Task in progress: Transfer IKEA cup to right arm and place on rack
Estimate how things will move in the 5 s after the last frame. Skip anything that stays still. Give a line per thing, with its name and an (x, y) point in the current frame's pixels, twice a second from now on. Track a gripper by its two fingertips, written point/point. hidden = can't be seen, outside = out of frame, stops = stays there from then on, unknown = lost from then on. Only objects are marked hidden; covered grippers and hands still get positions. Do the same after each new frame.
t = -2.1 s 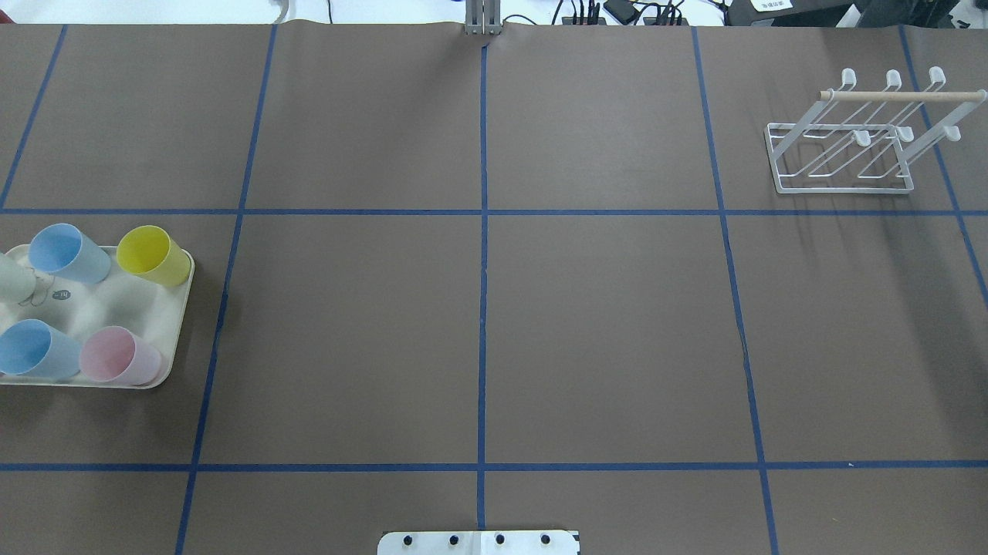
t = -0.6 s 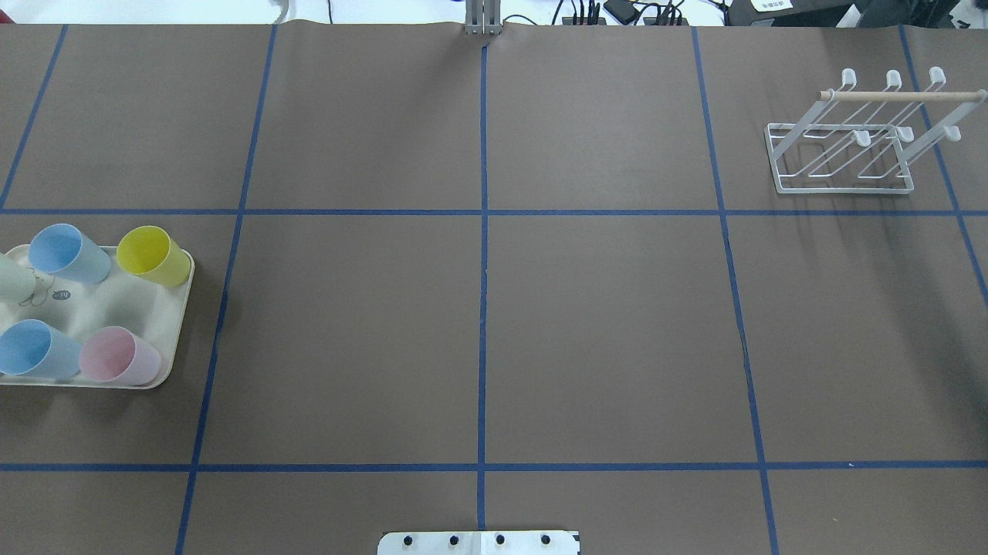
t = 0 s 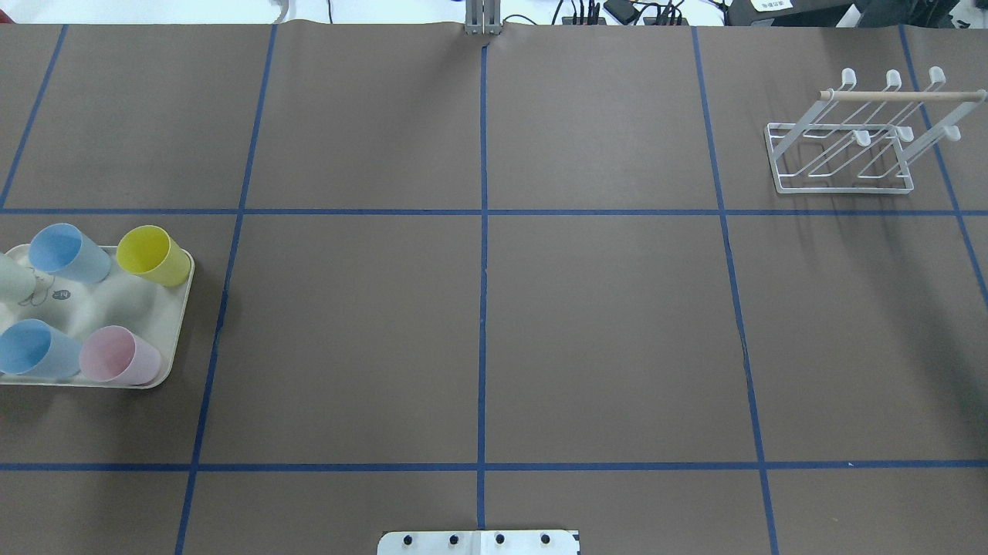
white plastic cup: (9, 279) (9, 279) (9, 279) (9, 279) (9, 279) (9, 279) hidden hidden hidden hidden (130, 30)
robot's left gripper: outside outside outside outside outside outside outside outside outside outside (97, 36)/(98, 36)
robot's right gripper: outside outside outside outside outside outside outside outside outside outside (873, 13)/(934, 24)

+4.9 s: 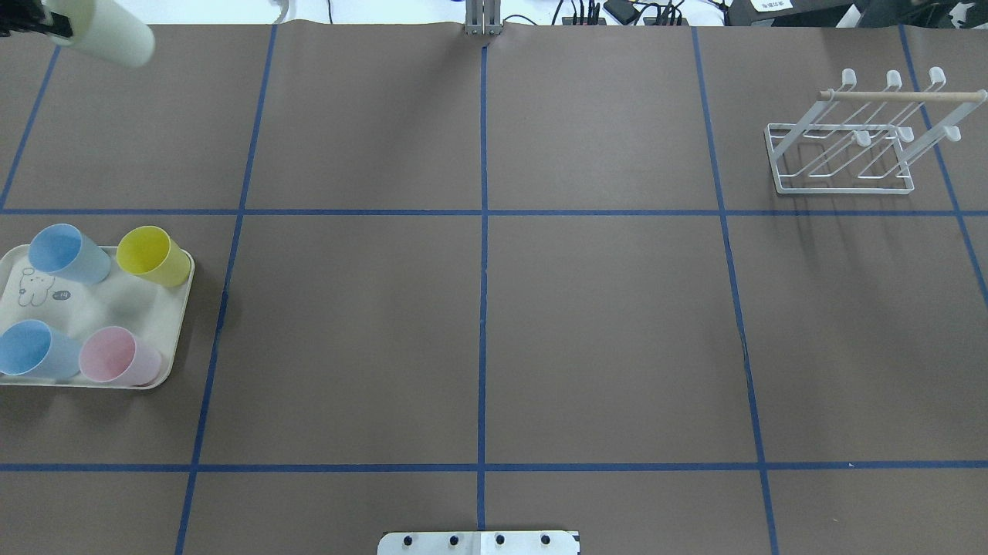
white plastic cup: (102, 28) (247, 36) (341, 28) (384, 33) (400, 19) (419, 14) (440, 12) (459, 12) (471, 13) (479, 11) (487, 14)
robot's left gripper: (65, 29)/(66, 28) (225, 46)/(226, 45) (315, 42)/(315, 41) (362, 59)/(363, 57) (379, 45)/(379, 43) (406, 50)/(406, 48) (435, 51)/(434, 49) (450, 44)/(449, 42) (462, 46)/(461, 45) (468, 43)/(467, 41) (474, 45)/(473, 43)
robot's right gripper: (902, 14)/(965, 22) (763, 10)/(817, 37) outside/(714, 35) outside/(620, 50) (547, 5)/(587, 66) outside/(574, 51) outside/(559, 54) outside/(537, 53) outside/(527, 55) stops

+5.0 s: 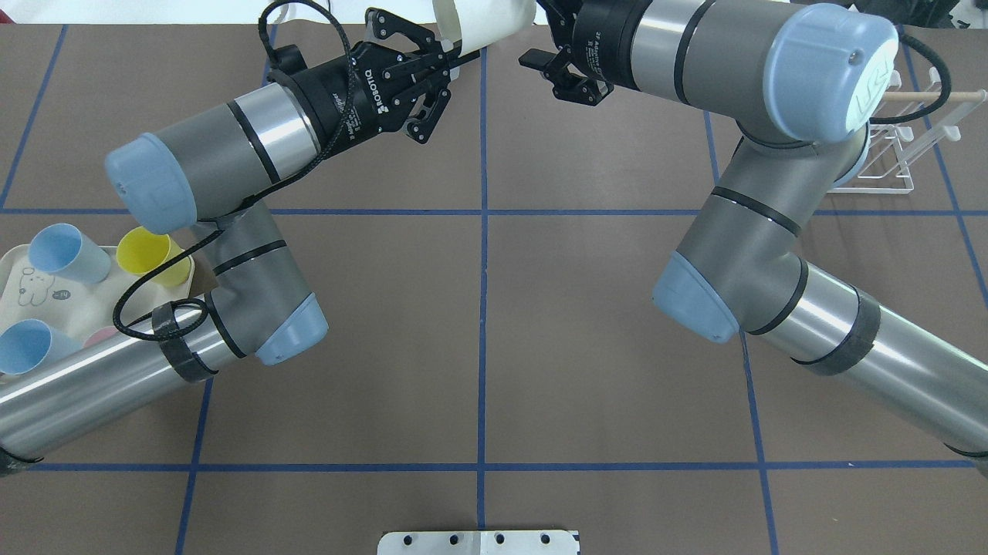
white plastic cup: (488, 14) (496, 17) (499, 19) (500, 21) (498, 23) (516, 5) (605, 2) (699, 2) (793, 2) hidden hidden
robot's left gripper: (475, 46)/(475, 44) (486, 51)/(486, 49) (488, 54)/(488, 52) (489, 56)/(489, 54) (488, 81)/(478, 36) (480, 104)/(460, 19) (474, 106)/(457, 23) (464, 107)/(465, 35) (462, 113)/(485, 49) stops
robot's right gripper: outside/(525, 55) outside/(526, 56) outside/(525, 56) outside/(525, 54) outside/(520, 42) outside/(538, 18) outside outside outside outside outside

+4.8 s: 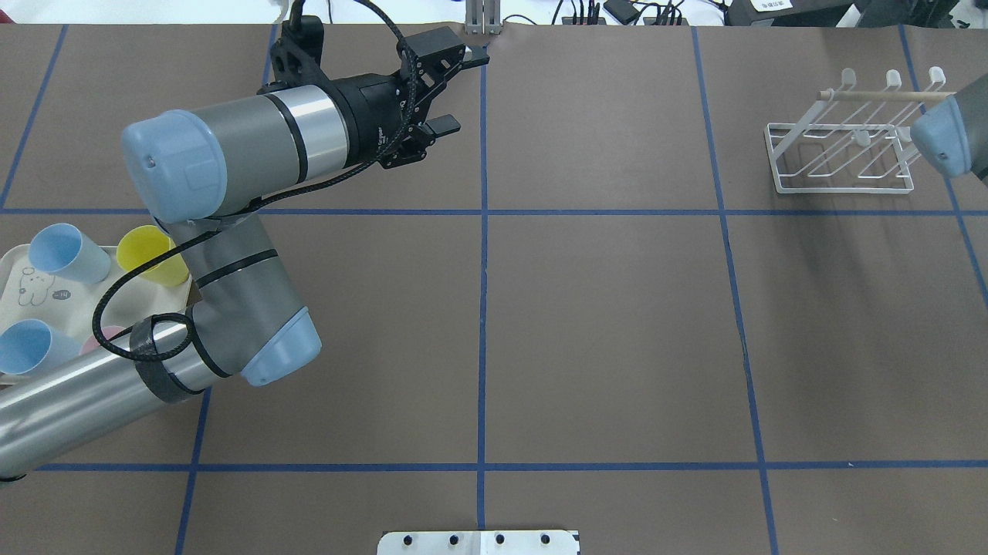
white plastic cup: hidden hidden hidden (956, 30) (951, 40) (949, 49) (950, 54) (951, 56) (951, 59) (937, 73) (924, 87)
robot's right gripper: outside outside outside (940, 5)/outside (933, 24)/(981, 18) (928, 39)/(975, 33) (927, 44)/(975, 36) (929, 44)/(977, 37) (932, 46)/(980, 39) (935, 45)/(984, 37) (934, 45)/outside

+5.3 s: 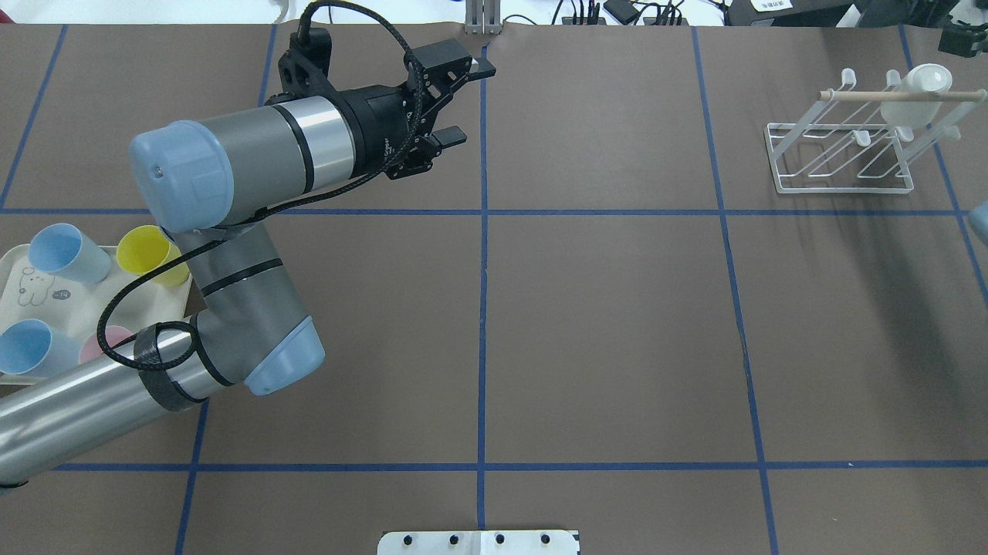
robot's left gripper: (464, 130)/(490, 69) (450, 121)/(483, 64) (337, 78)/(388, 41) (163, 88)/(215, 85) (70, 146)/(121, 156) (20, 184)/(68, 203) outside/(37, 236) outside/(41, 236) (5, 224)/(51, 244) (19, 234)/(63, 254) (38, 240)/(62, 250)
robot's right gripper: (947, 31)/outside (953, 2)/outside outside/(977, 1) outside/(880, 3) outside/(804, 18) outside/(749, 39) outside/(723, 50) stops

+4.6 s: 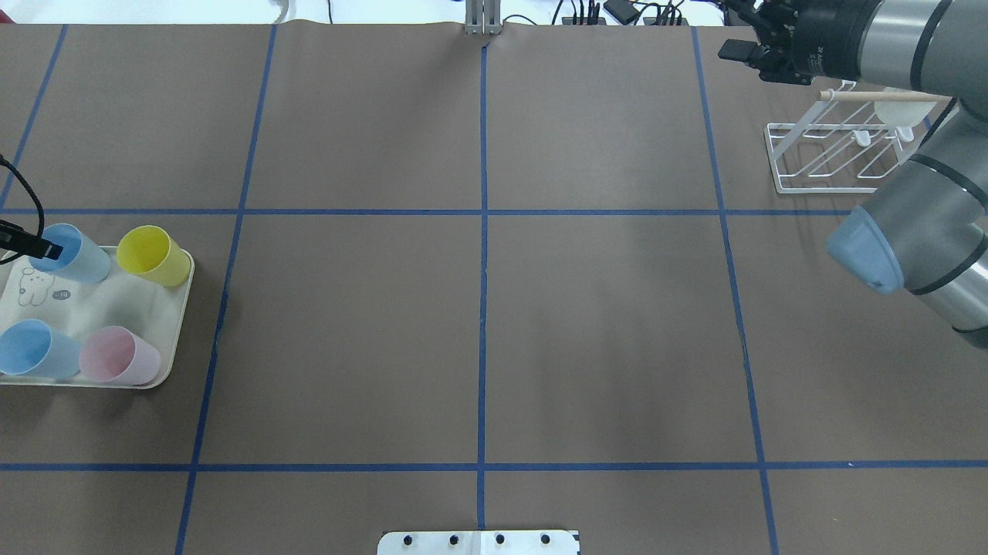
light blue plastic cup: (69, 254) (69, 254) (69, 254) (50, 240) (27, 175) (62, 62) (177, 9) (313, 24) (372, 22) (381, 23) (378, 30)
robot's left gripper: (22, 235)/(63, 254) (41, 239)/(63, 248) (48, 240)/(60, 245) (42, 239)/(43, 240) outside (24, 51)/(25, 51) (145, 11)/(146, 10) (291, 48)/(291, 46) (367, 62)/(367, 60) (380, 63)/(379, 61) (376, 70)/(376, 68)
robot's right gripper: outside/(720, 48) outside/(720, 47) outside/(720, 46) outside/(720, 46) outside/(721, 45) outside/(721, 46) outside/(719, 45) outside/(703, 36) outside/(655, 52) (530, 13)/(553, 88) (464, 31)/(491, 103)

